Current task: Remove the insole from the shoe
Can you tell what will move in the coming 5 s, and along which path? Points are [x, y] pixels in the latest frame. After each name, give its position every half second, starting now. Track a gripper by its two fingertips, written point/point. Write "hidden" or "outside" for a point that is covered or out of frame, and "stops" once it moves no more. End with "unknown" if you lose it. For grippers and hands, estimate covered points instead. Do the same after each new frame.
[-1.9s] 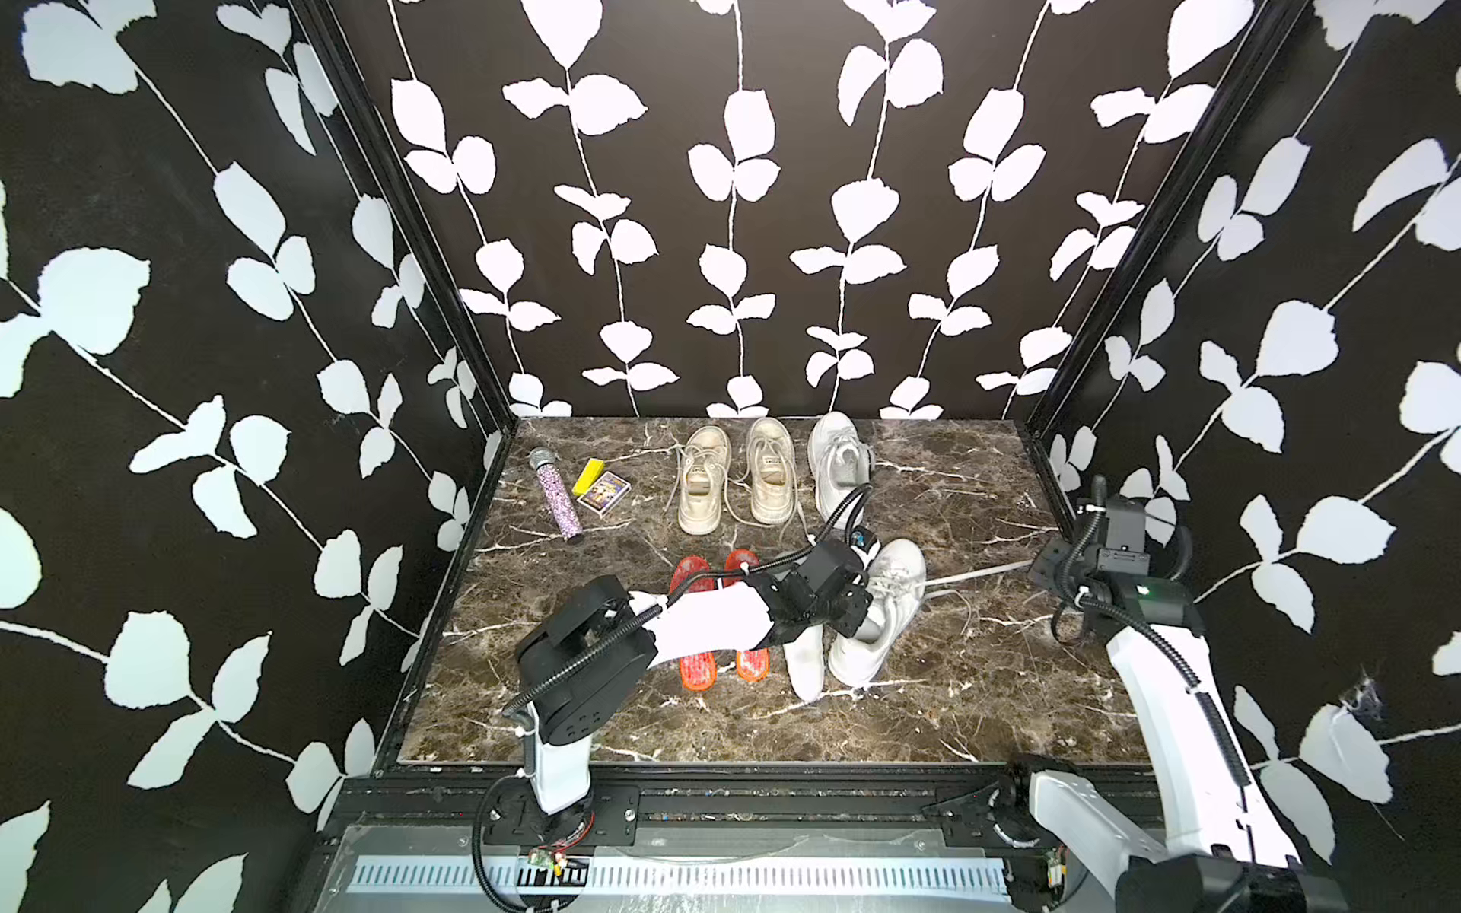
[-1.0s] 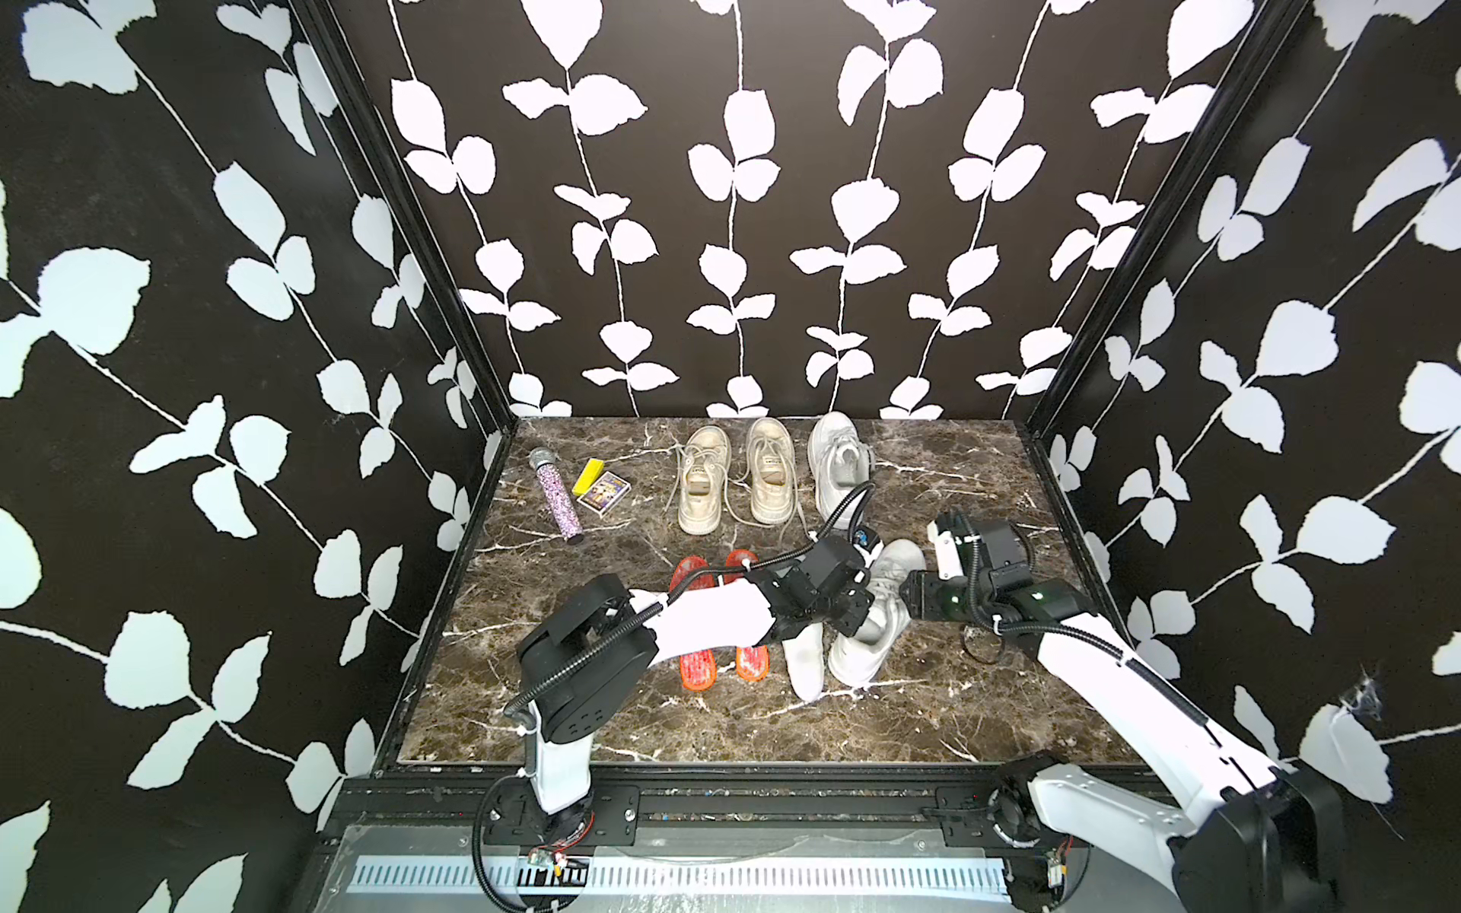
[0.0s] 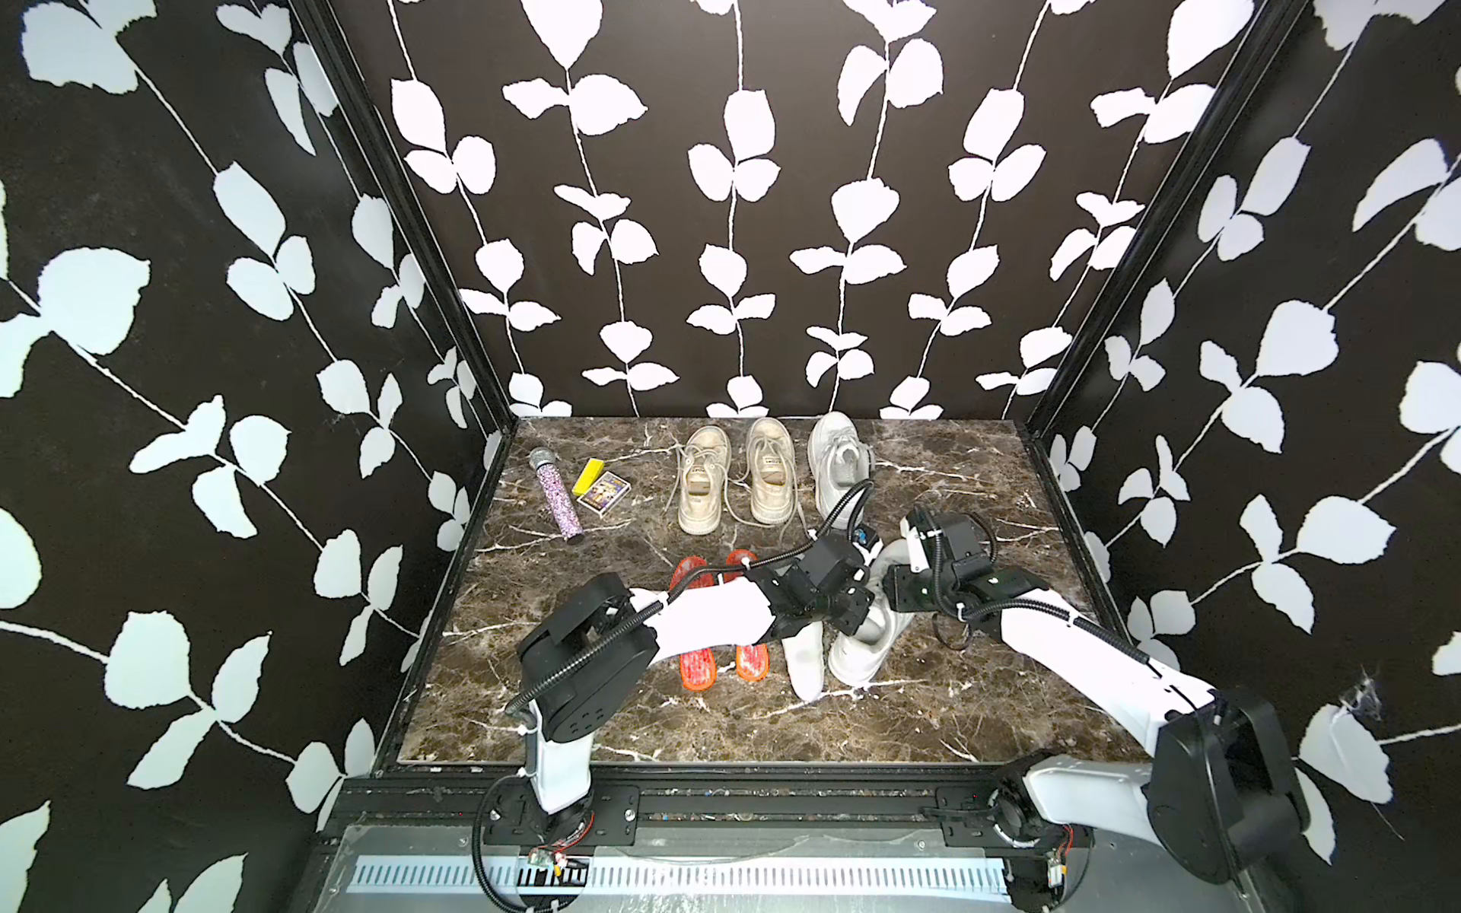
white sneaker: [879, 612] [879, 612] [879, 612] [881, 612] [894, 625] [904, 635] [904, 648] [897, 651] [881, 598] stops
left gripper: [881, 628]/[872, 637] [881, 628]/[872, 637] [881, 628]/[872, 637] [883, 628]/[874, 637] [894, 639]/[885, 648] [902, 651]/[893, 660] [895, 660]/[886, 669] [890, 662]/[881, 671] [886, 609]/[877, 619] stops
right gripper: [883, 580]/[886, 596] [885, 582]/[888, 596] [886, 584]/[888, 594] [892, 580]/[894, 588] [902, 574]/[904, 581] [925, 566]/[927, 573] [957, 491]/[959, 498] [950, 500]/[954, 518] [902, 575]/[904, 591] [902, 586]/[904, 599] [911, 600]/[913, 609]

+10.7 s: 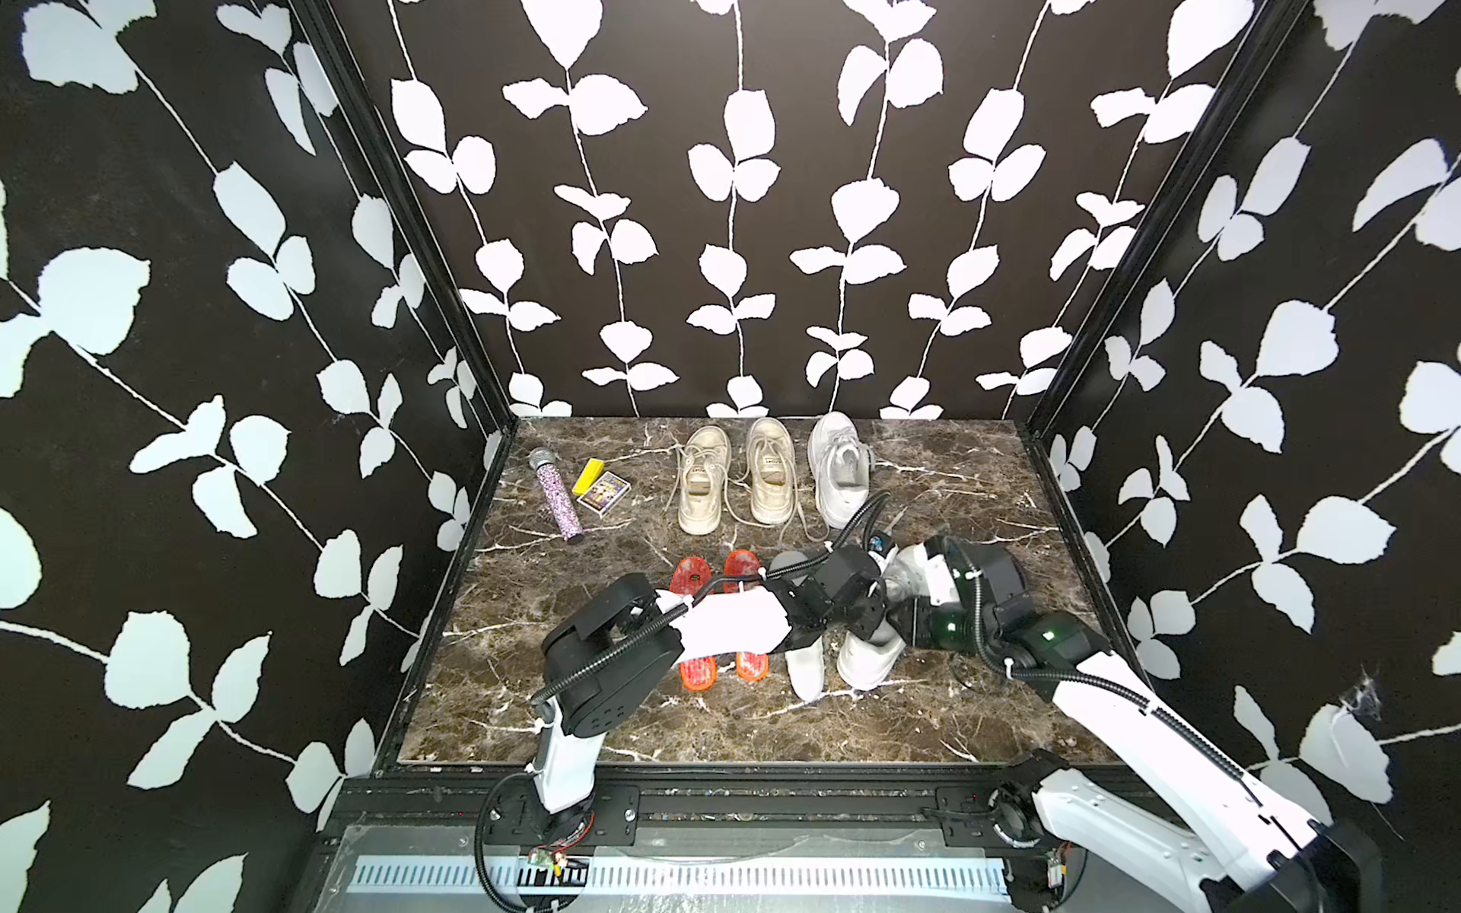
white sneaker: [888, 614] [886, 609] [883, 603] [878, 595] [872, 587] [886, 603] [893, 605] [901, 607] [910, 609] stops
left gripper: [890, 619]/[881, 628] [886, 609]/[877, 619] [879, 605]/[870, 614] [872, 599]/[863, 608] [865, 593]/[856, 603] [881, 609]/[872, 619] [883, 616]/[874, 625] [894, 614]/[885, 623] [905, 612]/[896, 621] [911, 607]/[902, 616] [913, 601]/[904, 611]
right gripper: [886, 612]/[888, 628] [872, 614]/[874, 630] [868, 607]/[870, 623] [864, 600]/[866, 616] [861, 593]/[863, 609] [874, 605]/[877, 619] [893, 603]/[890, 616] [900, 600]/[897, 613] [908, 598]/[903, 610] [909, 593]/[905, 604] [911, 588]/[908, 597]

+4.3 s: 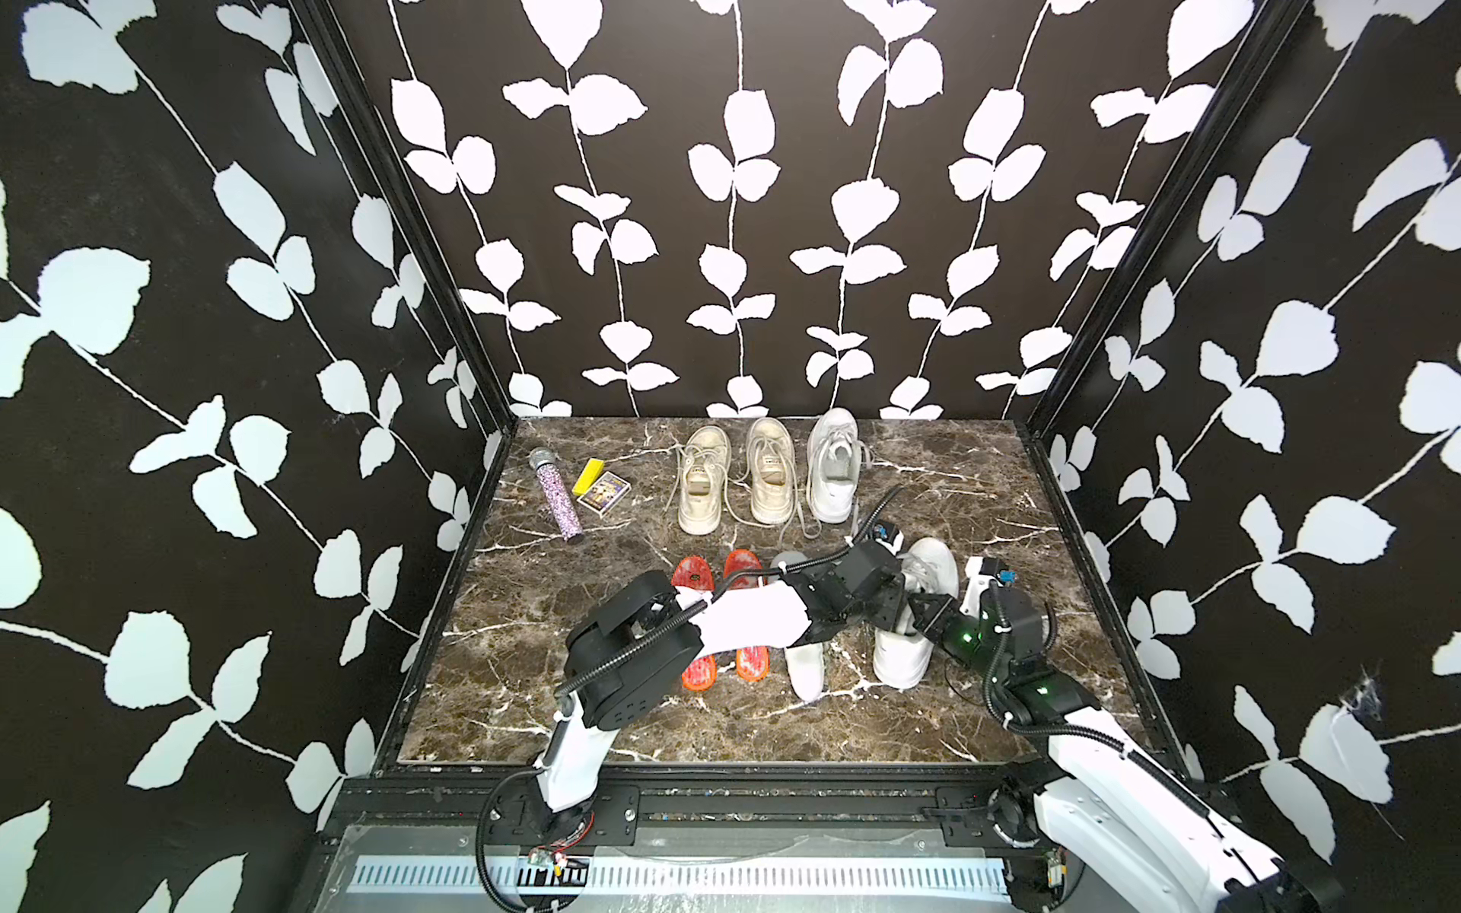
white sneaker: [915, 612] [917, 609] [918, 604] [919, 584] [927, 546] [914, 504] [900, 473] [892, 474] stops
white insole: hidden hidden [924, 600] [953, 567] [979, 584] [951, 617] [922, 641] [904, 642] [880, 632] [856, 623] [850, 622]
left gripper: [911, 609]/[902, 619] [912, 604]/[903, 613] [914, 598]/[905, 607] [918, 579]/[909, 589] [931, 543]/[922, 552] [919, 508]/[908, 515] [905, 480]/[893, 487] [883, 485]/[870, 489] [842, 498]/[824, 497] [800, 511]/[778, 505] [770, 523]/[745, 516]
right gripper: [909, 596]/[904, 607] [910, 590]/[907, 600] [924, 583]/[921, 593] [960, 574]/[955, 583] [977, 589]/[972, 598] [948, 616]/[945, 627] [919, 635]/[917, 647] [897, 636]/[896, 648] [876, 628]/[875, 641] [854, 620]/[853, 634] [843, 616]/[849, 635]

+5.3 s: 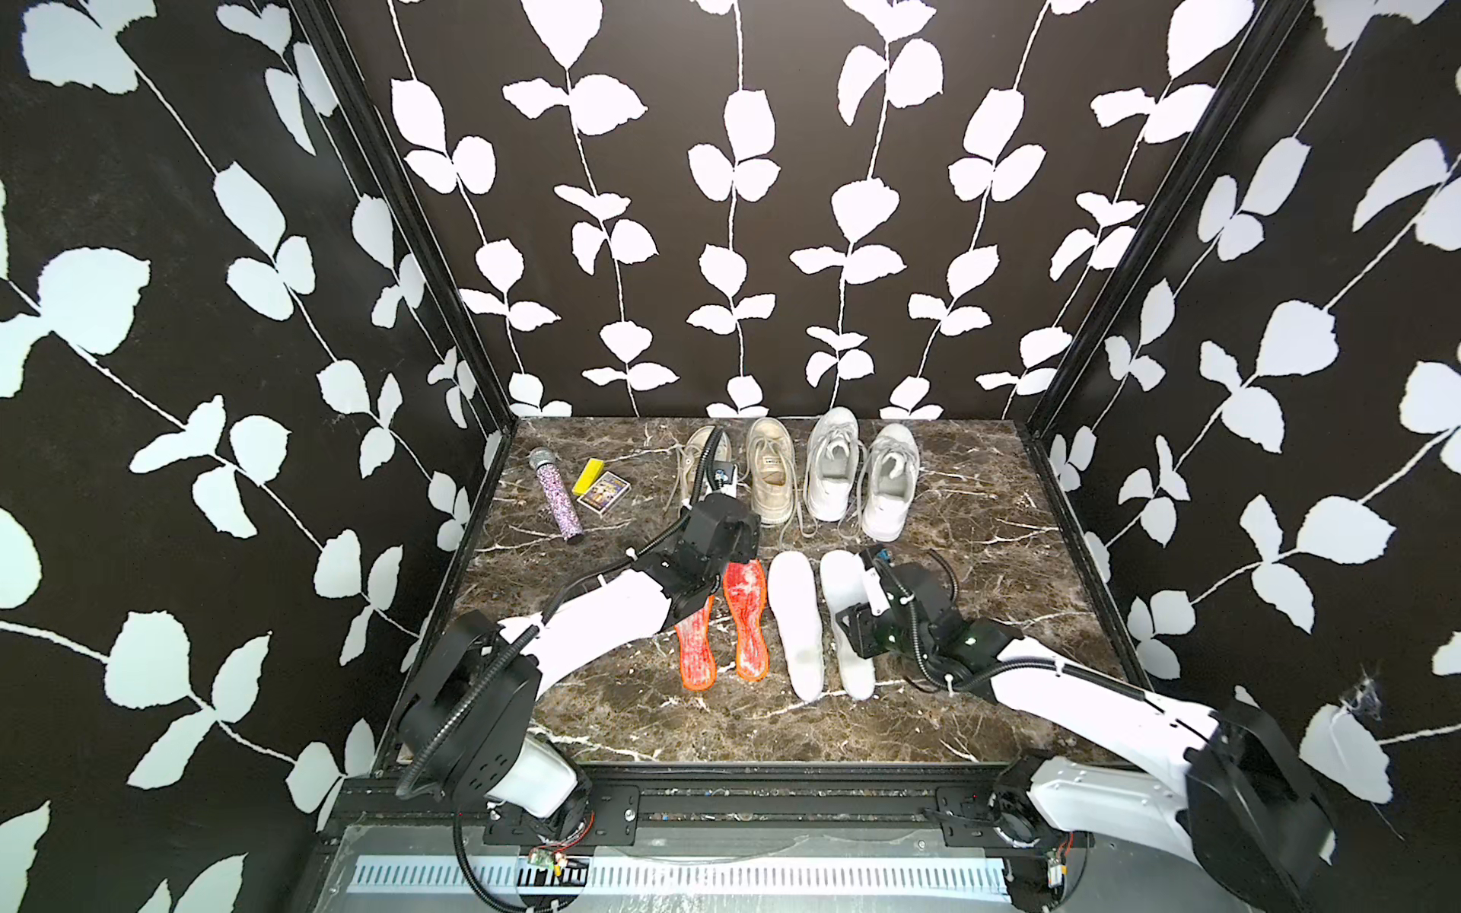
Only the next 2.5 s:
left gripper: [753, 530]/[726, 523] [721, 514]/[689, 509] [651, 538]/[624, 533] [639, 558]/[617, 553] [636, 566]/[617, 561] [632, 571]/[614, 566]
right gripper: [838, 614]/[849, 637] [893, 541]/[899, 568] [939, 551]/[946, 572] [936, 564]/[943, 582] stops

